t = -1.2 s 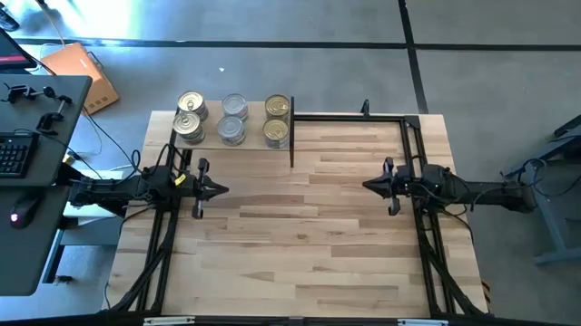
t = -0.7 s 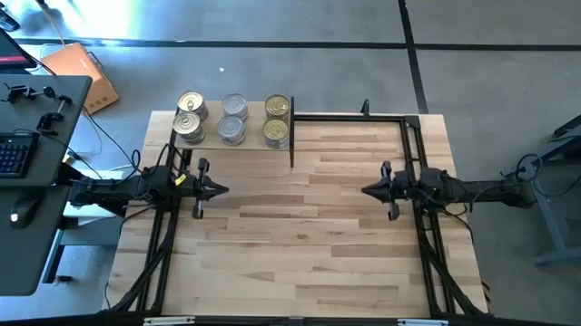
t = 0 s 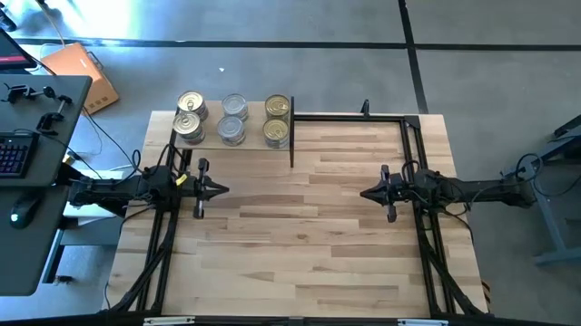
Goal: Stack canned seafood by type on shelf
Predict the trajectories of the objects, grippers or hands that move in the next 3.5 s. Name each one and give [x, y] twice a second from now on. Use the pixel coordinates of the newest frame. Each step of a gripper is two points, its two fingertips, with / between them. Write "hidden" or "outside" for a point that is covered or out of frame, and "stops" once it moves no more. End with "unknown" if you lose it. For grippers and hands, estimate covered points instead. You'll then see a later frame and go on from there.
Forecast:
robot's right gripper: [360, 194]/[360, 194] [360, 194]/[360, 194] [362, 196]/[362, 196] [365, 179]/[365, 179] stops

